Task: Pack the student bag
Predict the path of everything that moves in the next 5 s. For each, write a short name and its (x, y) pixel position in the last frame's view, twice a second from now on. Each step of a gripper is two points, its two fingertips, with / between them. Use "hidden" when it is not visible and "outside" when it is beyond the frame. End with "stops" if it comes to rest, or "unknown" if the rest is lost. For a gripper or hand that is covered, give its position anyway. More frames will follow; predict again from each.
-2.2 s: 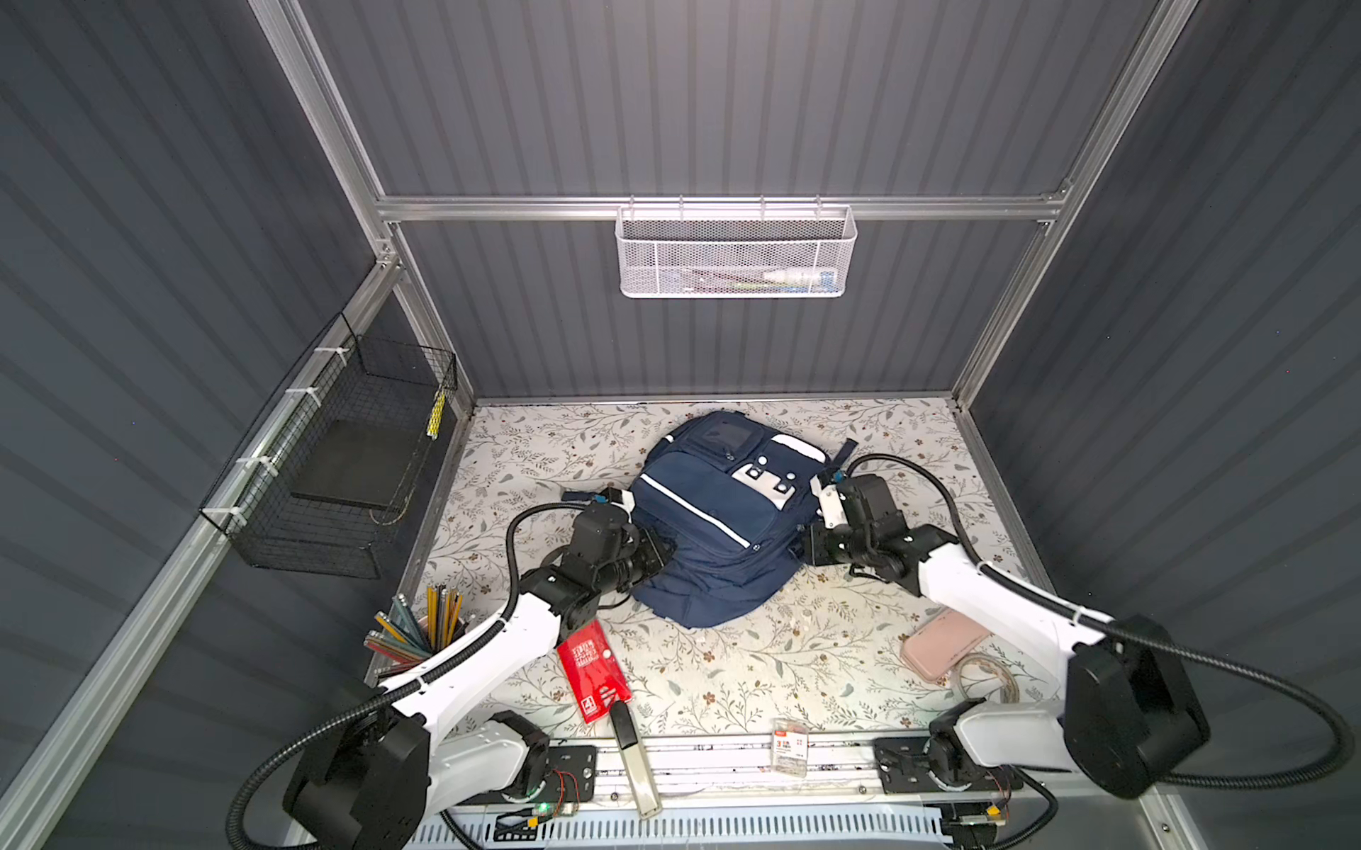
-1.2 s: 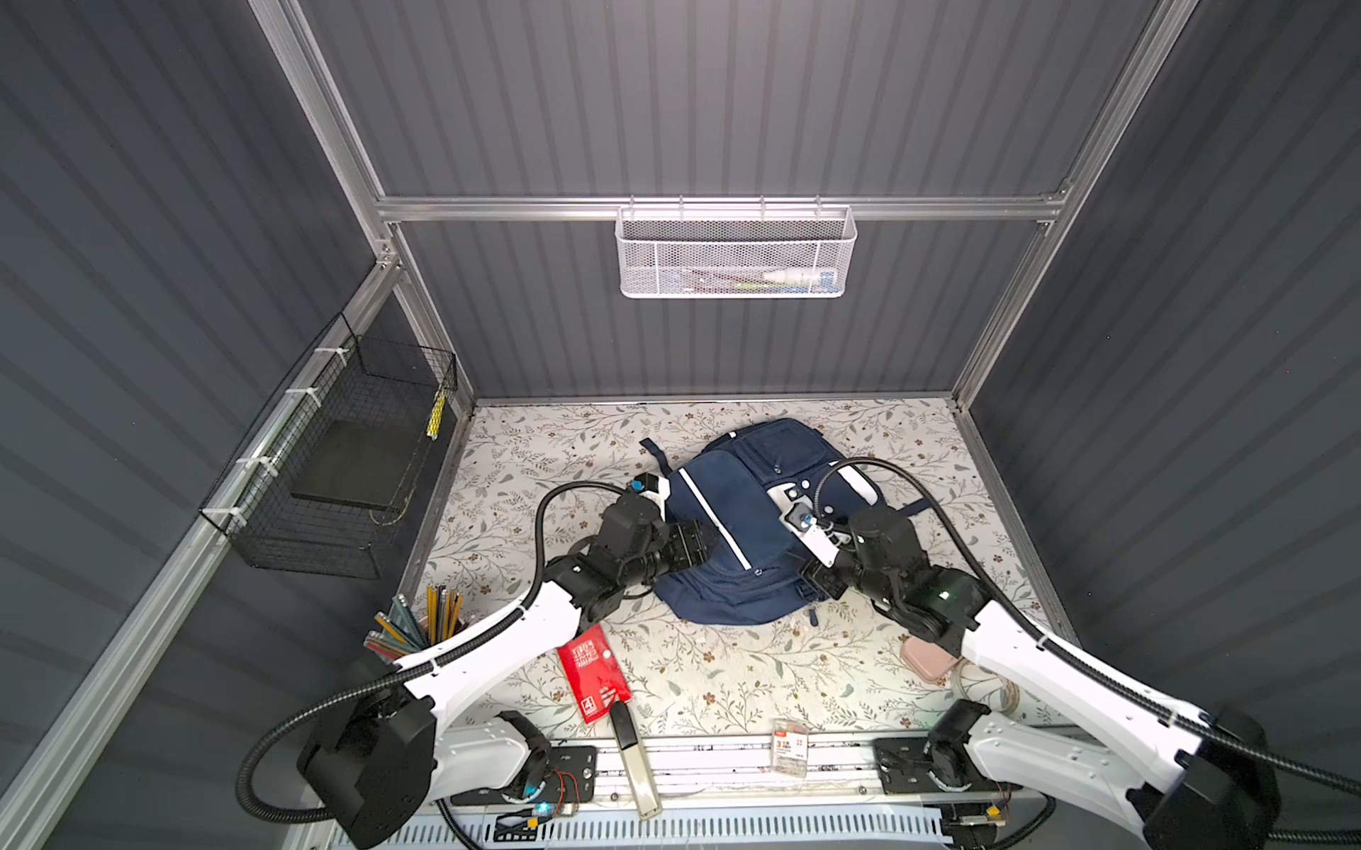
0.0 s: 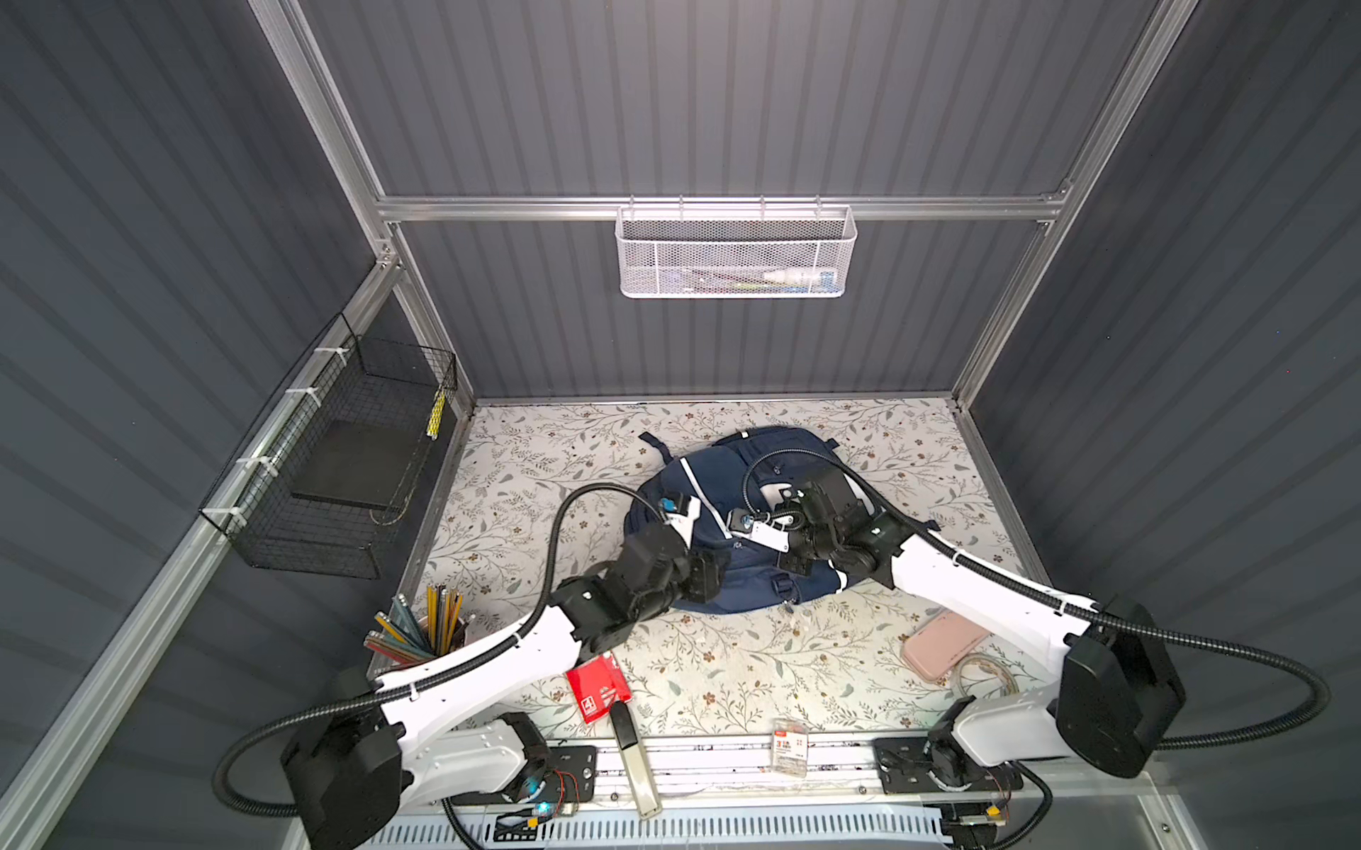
navy blue backpack: (749, 521) (753, 522) (756, 524) (759, 525) (761, 527) (762, 527) (765, 527) (772, 526) stops
robot's left gripper: (699, 549)/(725, 553) (708, 546)/(746, 552) (705, 537)/(733, 538) (693, 531)/(709, 530) (704, 543)/(737, 546) (714, 539)/(724, 540) (690, 536)/(690, 536) (675, 527)/(675, 527) (681, 537)/(704, 544) (695, 537)/(711, 544) (708, 546)/(709, 546)

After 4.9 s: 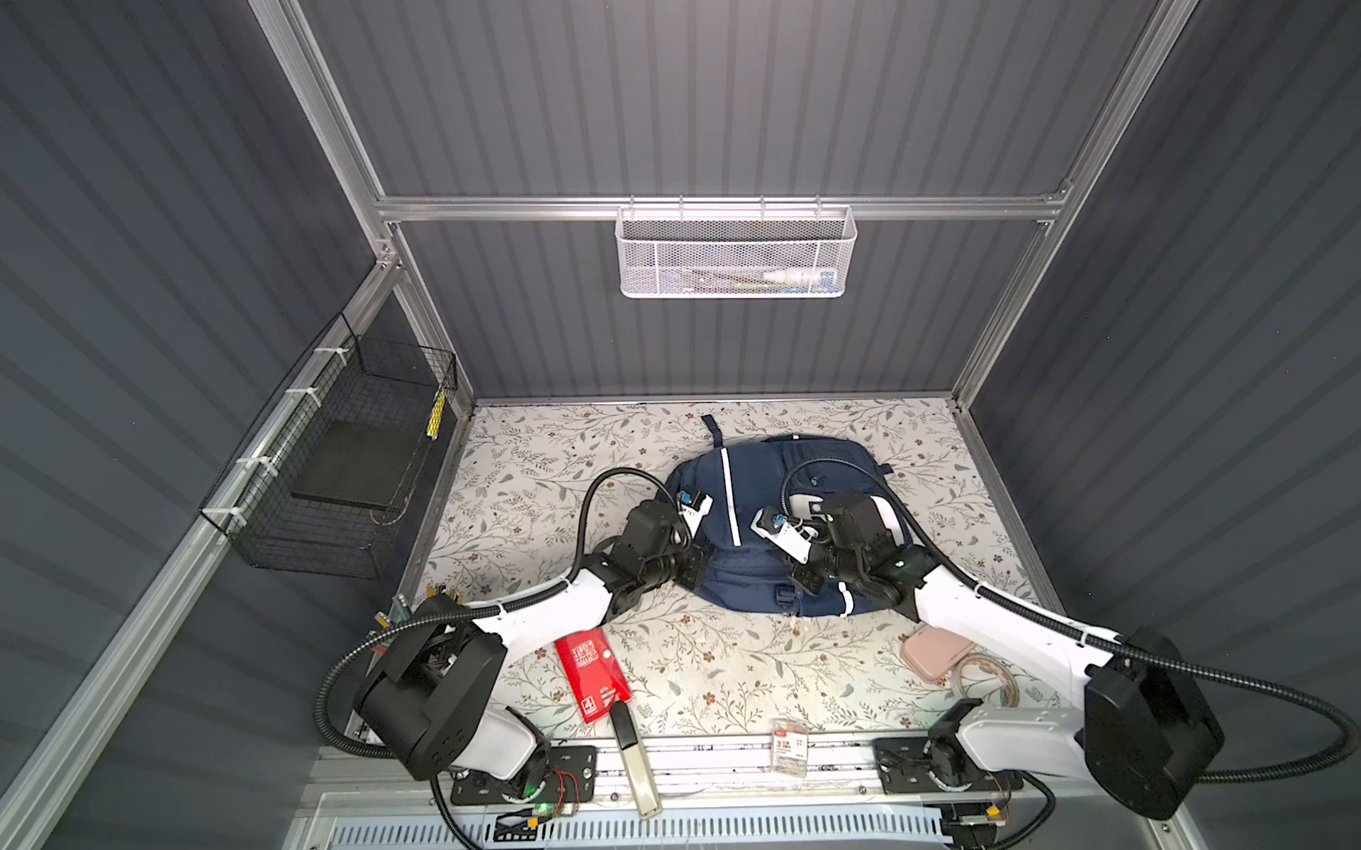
robot's left gripper: (709, 547)/(710, 547) (714, 550)/(715, 551) (735, 569)/(736, 569) (686, 523)/(688, 524) (696, 539)/(697, 539) (745, 576)/(746, 577) (696, 548)/(697, 548) (702, 543)/(703, 543) (697, 556)/(698, 556) (687, 545)/(688, 545) (657, 524)/(678, 523)
robot's right gripper: (768, 551)/(770, 547) (779, 549)/(791, 529) (750, 566)/(758, 547) (756, 571)/(757, 568) (783, 551)/(793, 531) (756, 570)/(767, 544) (764, 559)/(765, 558) (763, 554)/(766, 545) (724, 552)/(729, 540) stops

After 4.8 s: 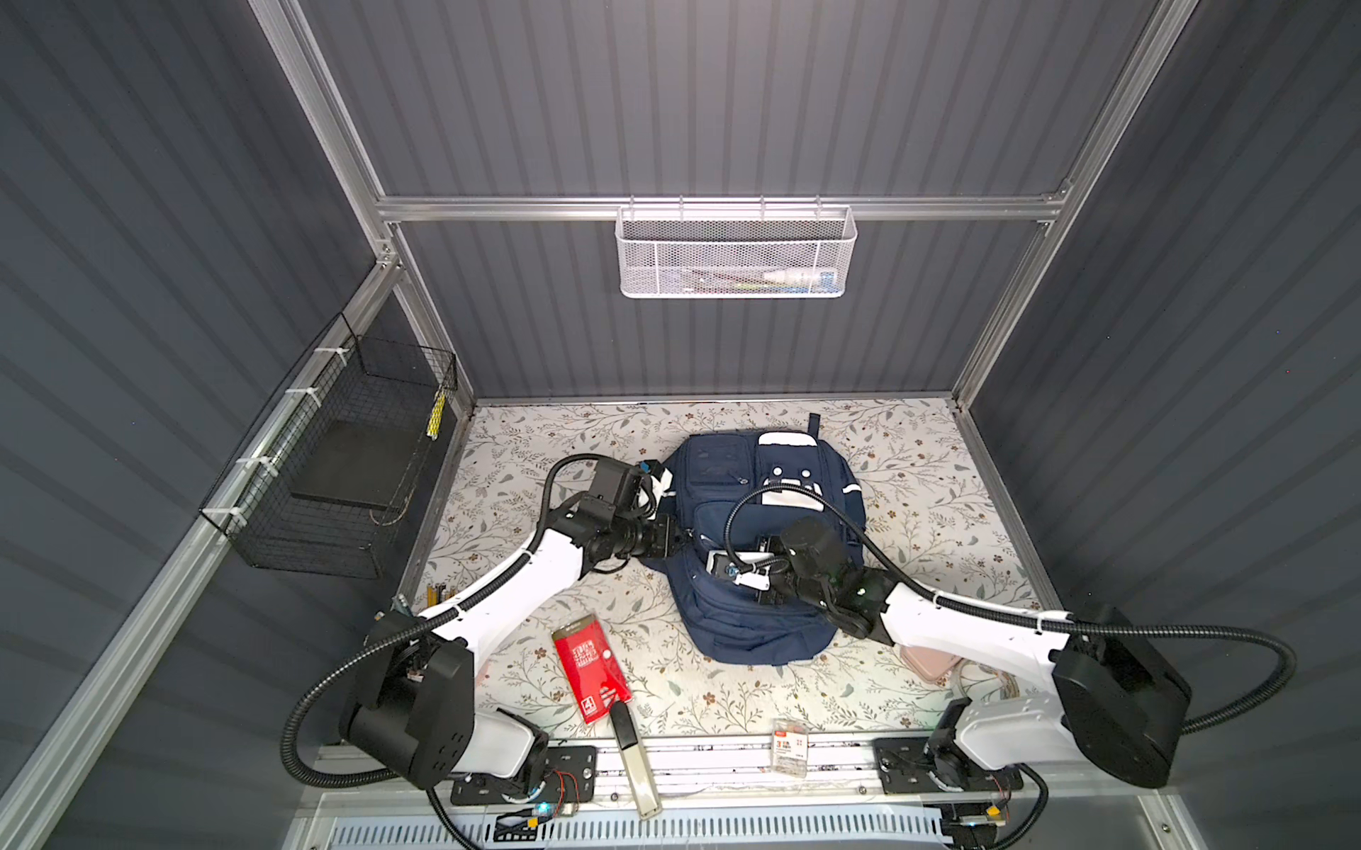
red flat packet: (591, 667) (591, 667) (591, 667) (591, 667) (602, 652) (630, 627) (719, 577) (863, 552) (865, 579) (860, 588) (856, 594)
robot's left gripper: (671, 535)/(684, 536) (618, 513)/(666, 509) (585, 614)/(631, 590) (562, 660)/(606, 623) (585, 631)/(614, 597) (589, 626)/(616, 594) (601, 526)/(643, 515) (739, 519)/(776, 558) (762, 532)/(782, 584) (762, 553)/(771, 607) (765, 545)/(777, 601)
robot's right gripper: (730, 558)/(730, 557) (710, 566)/(717, 538) (688, 600)/(717, 567) (622, 642)/(649, 626) (604, 639)/(626, 635) (613, 640)/(616, 639) (667, 578)/(670, 578) (856, 553)/(859, 554) (865, 584)/(868, 585) (859, 589)/(861, 591) (854, 596)/(857, 598)

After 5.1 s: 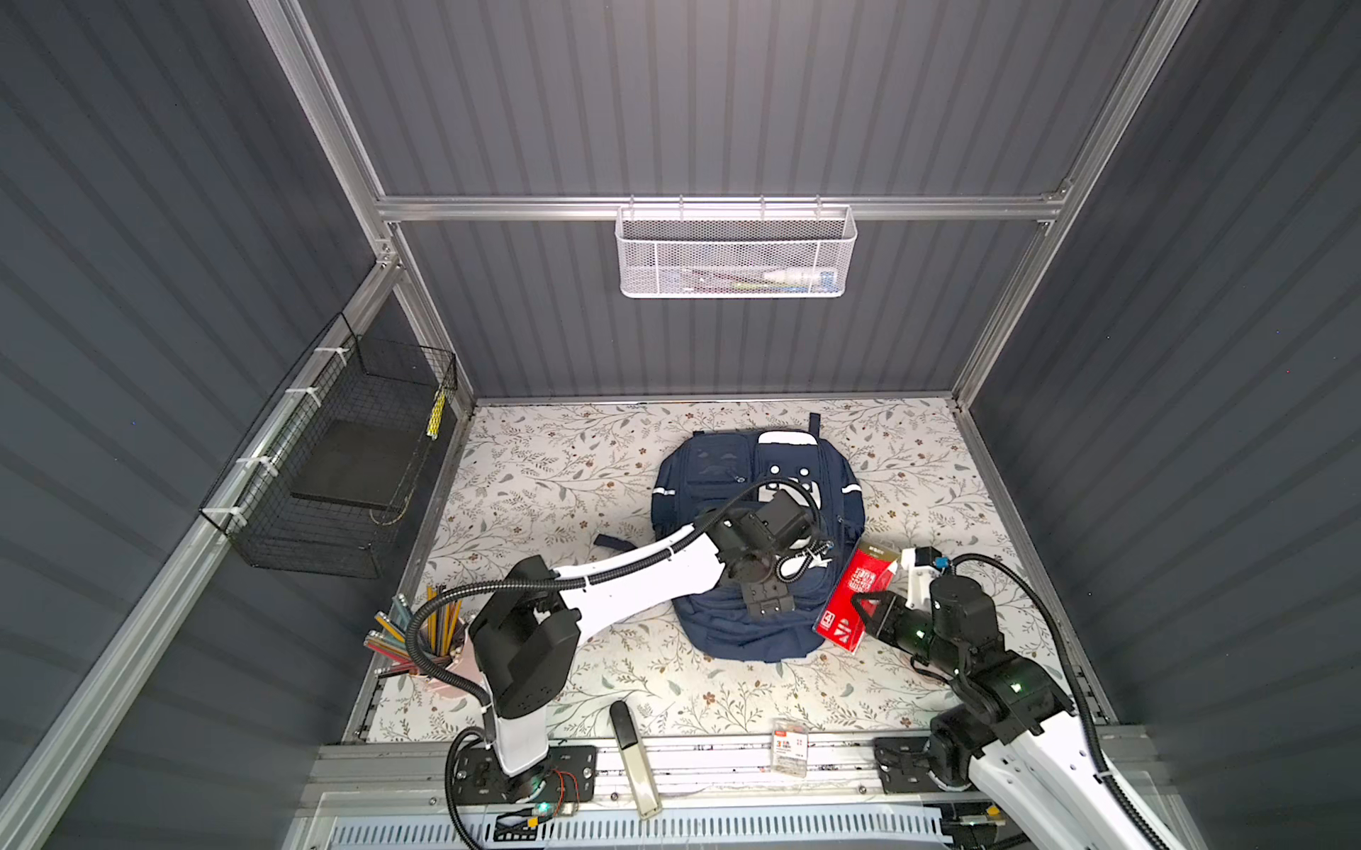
red flat packet: (855, 595) (853, 595) (848, 591) (842, 586) (825, 550) (800, 525) hidden hidden hidden hidden hidden
robot's left gripper: (762, 541)/(776, 596) (762, 549)/(774, 588) (794, 555)/(795, 557) (810, 538)/(811, 538) (828, 521)/(829, 521) (804, 496)/(805, 496) (801, 493)/(809, 493) (754, 500)/(801, 497) (695, 538)/(728, 525) (708, 534)/(722, 526) (711, 538)/(721, 532)
robot's right gripper: (853, 598)/(856, 599) (852, 598)/(855, 599) (847, 593)/(849, 594) (841, 588)/(842, 590) (810, 548)/(812, 550) (773, 512)/(775, 514) (795, 516)/(815, 530) (827, 571)/(866, 586) (764, 618)/(800, 618) (708, 597)/(734, 596) (725, 583)/(725, 583)

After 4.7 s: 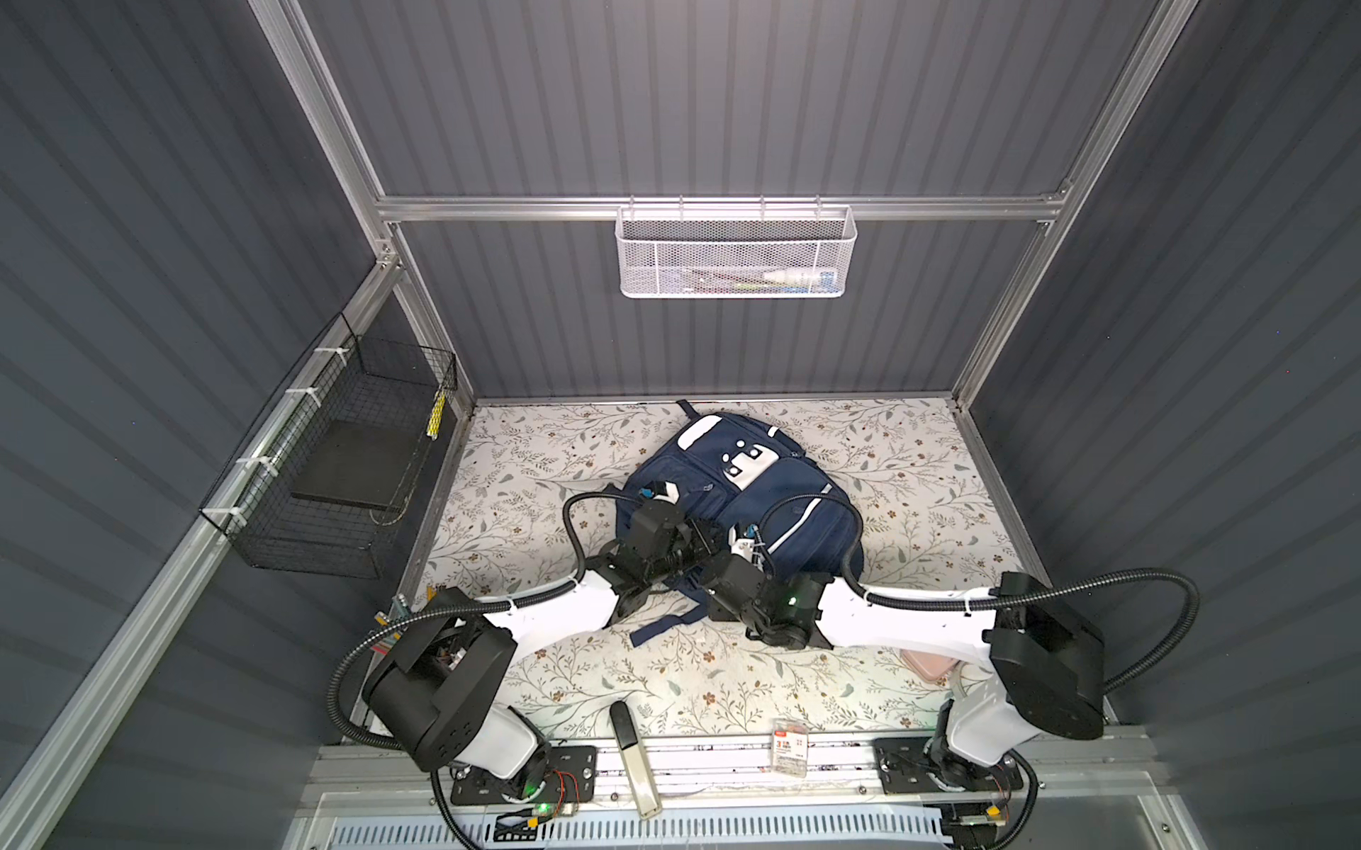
robot's left gripper: (712, 535)/(723, 528) (710, 540)/(720, 534) (710, 540)/(718, 535) (715, 541)/(722, 536) (715, 544)/(723, 539) (714, 542)/(715, 541) (716, 536)/(720, 534) (679, 567)/(702, 548) (702, 556)/(704, 555) (686, 557)/(688, 556) (638, 519)/(659, 503)
robot's right gripper: (712, 585)/(732, 586) (731, 583)/(731, 583) (727, 585)/(752, 586) (731, 581)/(746, 582) (742, 580)/(743, 580) (767, 598)/(768, 598) (802, 586)/(802, 586) (722, 593)/(722, 593) (725, 596)/(726, 596) (815, 567)/(816, 567) (751, 614)/(751, 614)

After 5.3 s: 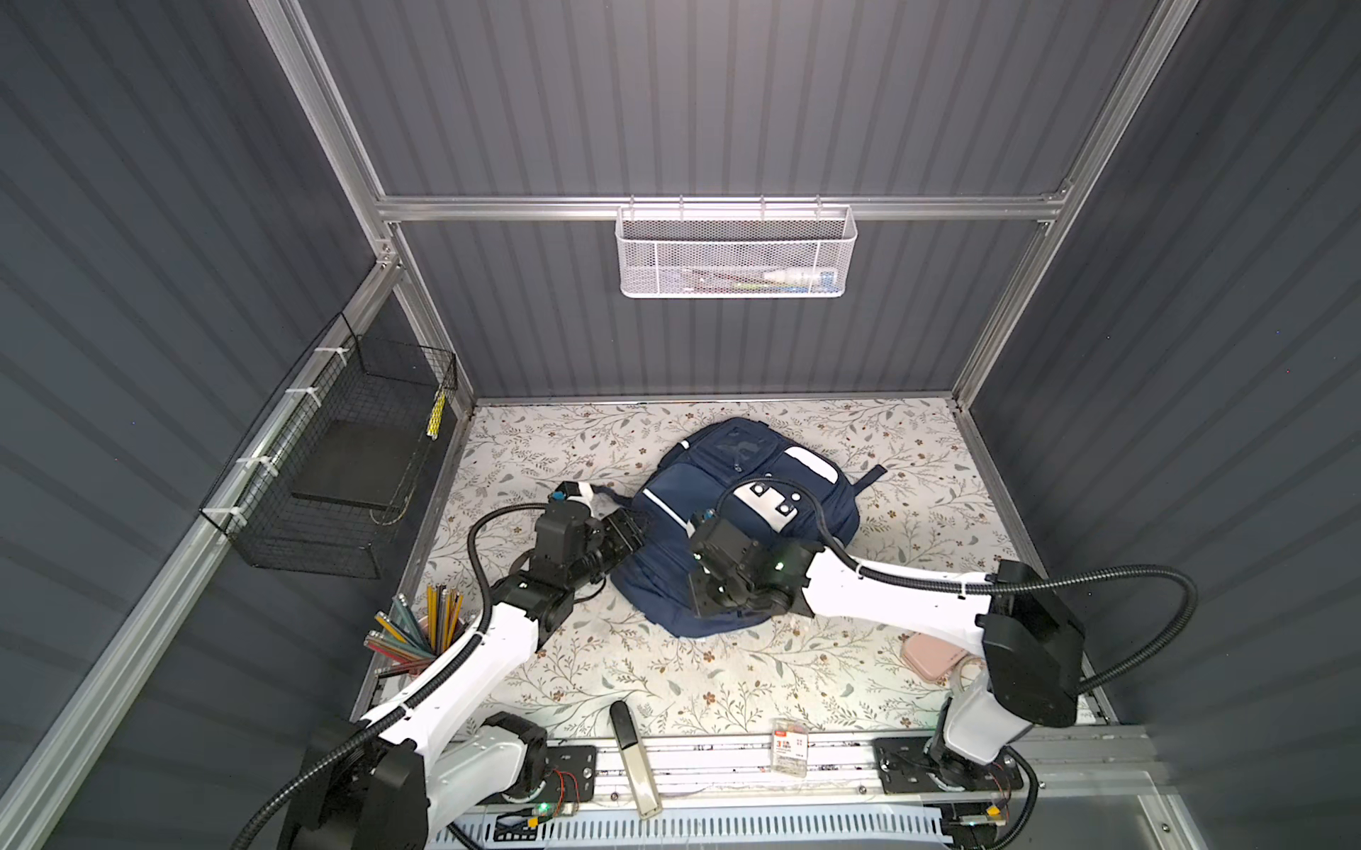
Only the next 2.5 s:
robot's left gripper: (629, 534)/(651, 516) (673, 549)/(673, 549) (675, 542)/(676, 541) (646, 521)/(685, 507) (545, 520)/(597, 519) (524, 524)/(573, 520)
robot's right gripper: (693, 592)/(694, 591) (687, 593)/(687, 593) (758, 566)/(758, 565) (805, 547)/(855, 540) (892, 521)/(947, 528) (888, 511)/(939, 517)

